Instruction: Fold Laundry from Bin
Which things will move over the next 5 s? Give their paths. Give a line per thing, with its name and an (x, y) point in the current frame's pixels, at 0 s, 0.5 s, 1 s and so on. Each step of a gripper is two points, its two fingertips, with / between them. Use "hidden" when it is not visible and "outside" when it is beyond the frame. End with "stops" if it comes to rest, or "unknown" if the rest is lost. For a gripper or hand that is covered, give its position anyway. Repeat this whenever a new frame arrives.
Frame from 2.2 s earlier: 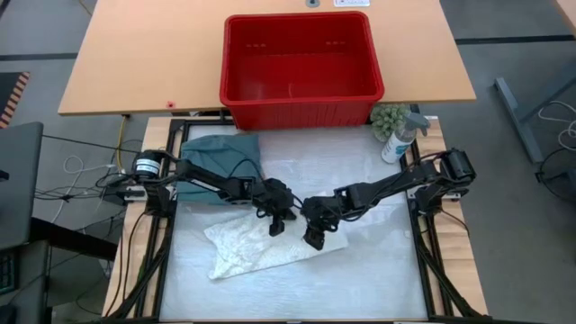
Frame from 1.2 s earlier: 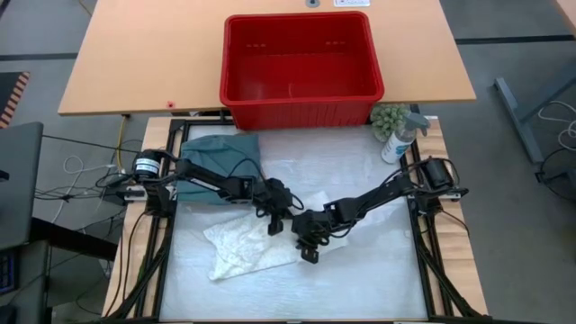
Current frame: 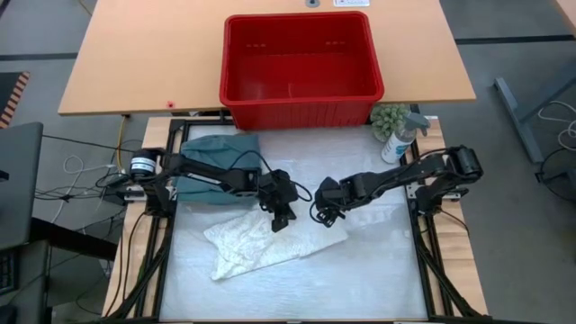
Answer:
robot's left gripper: (296, 218)/(296, 218) (317, 204)/(317, 204) (316, 212)/(316, 212) (310, 212)/(310, 212) (310, 212)/(310, 212) (308, 215)/(308, 215) (306, 219)/(306, 219) (306, 220)/(306, 220) (307, 220)/(307, 220) (279, 223)/(279, 223) (263, 229)/(263, 229)
robot's right gripper: (325, 211)/(336, 198) (329, 193)/(341, 181) (333, 196)/(345, 187) (322, 203)/(334, 195) (322, 207)/(333, 199) (320, 211)/(331, 204) (322, 213)/(333, 207) (323, 215)/(333, 209) (327, 217)/(329, 216) stops

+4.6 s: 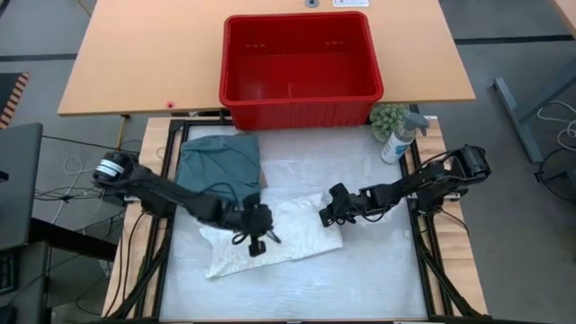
white towel: (270, 235) (280, 234) (300, 232) (321, 229) (320, 228) (315, 229) (313, 230) (317, 227) (322, 223) (328, 220) (316, 229)
robot's left gripper: (275, 226)/(275, 226) (264, 230)/(264, 230) (289, 231)/(289, 231) (312, 230)/(312, 230) (320, 220)/(320, 220) (288, 230)/(288, 230) (277, 256)/(277, 256) (276, 255)/(276, 255) (297, 256)/(297, 256) (312, 239)/(312, 239) (291, 229)/(291, 229)
robot's right gripper: (327, 216)/(329, 215) (333, 214)/(335, 213) (346, 210)/(347, 209) (355, 203)/(357, 202) (346, 197)/(348, 196) (337, 200)/(339, 199) (332, 201)/(334, 200) (322, 203)/(324, 202) (329, 203)/(331, 202) (340, 182)/(342, 180) (321, 201)/(323, 199)

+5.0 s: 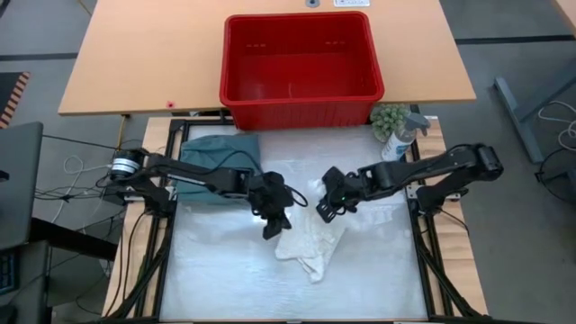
white towel: (316, 229) (311, 250) (308, 272) (308, 268) (309, 264) (310, 259) (315, 240) (320, 228) (320, 227) (317, 231) (314, 235)
robot's left gripper: (291, 229)/(291, 229) (285, 215)/(285, 215) (282, 220)/(282, 220) (274, 249)/(274, 249) (296, 282)/(296, 282) (297, 283)/(297, 283) (304, 254)/(304, 254) (305, 230)/(305, 230) (306, 228)/(306, 228) (295, 218)/(295, 218) (293, 193)/(293, 193)
robot's right gripper: (321, 201)/(323, 199) (311, 231)/(312, 229) (311, 247)/(312, 244) (311, 231)/(311, 228) (310, 226)/(310, 224) (309, 224)/(310, 222) (311, 208)/(312, 206) (319, 204)/(320, 201) (317, 227)/(318, 224) (310, 234)/(311, 231) (310, 251)/(310, 243)

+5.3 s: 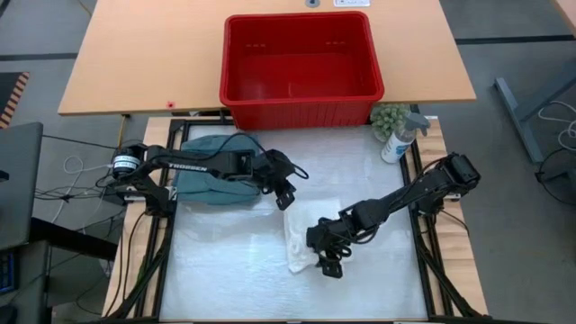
robot's left gripper: (295, 190)/(295, 190) (308, 211)/(308, 211) (310, 246)/(310, 246) (295, 263)/(295, 263) (293, 263)/(293, 263) (299, 233)/(299, 233) (299, 242)/(299, 242) (300, 244)/(300, 244) (303, 242)/(303, 242) (300, 215)/(300, 215) (303, 222)/(303, 222)
robot's right gripper: (316, 269)/(315, 255) (324, 276)/(323, 262) (323, 250)/(327, 238) (319, 248)/(324, 240) (319, 257)/(322, 249) (319, 258)/(323, 250) (319, 259)/(322, 250) (318, 231)/(322, 223) (308, 223)/(311, 219) stops

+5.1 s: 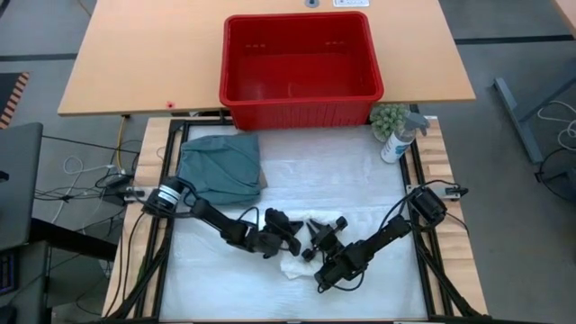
white towel: (311, 244) (316, 245) (318, 245) (318, 245) (318, 245) (315, 249) (314, 249) (301, 234) (274, 214) (254, 204) (239, 191)
robot's left gripper: (302, 223)/(302, 223) (303, 223)/(303, 223) (300, 219)/(300, 219) (293, 235)/(293, 236) (287, 237)/(290, 245) (282, 233)/(287, 243) (279, 234)/(284, 244) (254, 213)/(263, 221) (239, 216)/(248, 223) (225, 215)/(231, 222) (206, 212)/(208, 220)
robot's right gripper: (309, 224)/(312, 221) (309, 224)/(312, 221) (313, 232)/(314, 227) (327, 202)/(326, 187) (320, 223)/(312, 206) (320, 232)/(316, 217) (315, 226)/(315, 225) (305, 207)/(304, 205) (283, 196)/(282, 194) (263, 190)/(262, 188) (243, 198)/(242, 196)

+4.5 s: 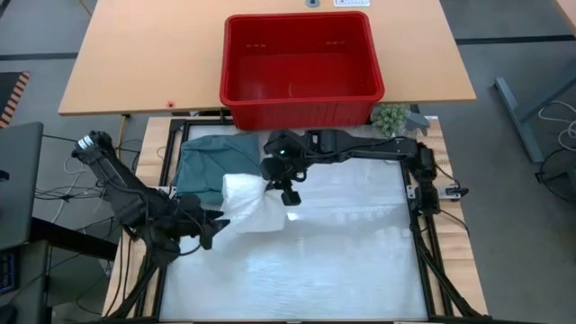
white towel: (254, 204) (239, 191) (225, 177) (211, 164) (212, 163) (214, 163) (217, 162) stops
robot's left gripper: (225, 215)/(231, 222) (206, 212)/(208, 220) (203, 207)/(204, 215) (201, 197)/(202, 204) (199, 184)/(200, 190) (201, 174)/(206, 178) (208, 154)/(215, 156) (214, 130)/(215, 130) (217, 148)/(217, 148) (212, 130)/(212, 130) (236, 120)/(236, 120)
robot's right gripper: (263, 190)/(262, 188) (243, 198)/(242, 196) (214, 179)/(213, 177) (220, 142)/(220, 140) (226, 147)/(226, 145) (229, 138)/(234, 125) (244, 133)/(244, 121) (290, 110)/(289, 90) (300, 116)/(301, 98) (304, 106)/(305, 87) (301, 41)/(308, 26)

